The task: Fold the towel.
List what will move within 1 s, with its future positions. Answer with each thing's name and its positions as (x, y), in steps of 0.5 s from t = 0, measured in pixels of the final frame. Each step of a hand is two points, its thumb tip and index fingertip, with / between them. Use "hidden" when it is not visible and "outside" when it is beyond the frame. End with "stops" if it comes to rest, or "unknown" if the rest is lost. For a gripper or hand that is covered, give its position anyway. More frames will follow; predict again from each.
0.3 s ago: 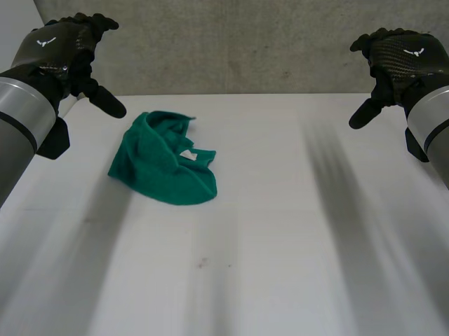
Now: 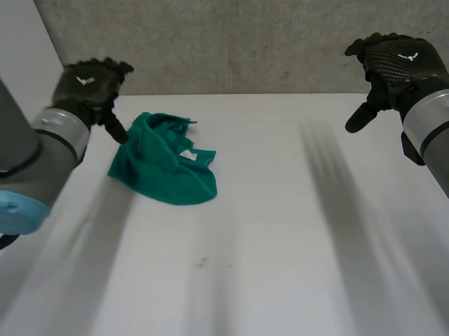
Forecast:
green towel: (163, 160) (163, 160) (156, 140)
left robot hand: (125, 140)/(131, 69) (150, 139)/(163, 115) (129, 97)/(139, 62)
right robot hand: (349, 129)/(347, 53) (338, 156)/(330, 90) (331, 155)/(326, 92)

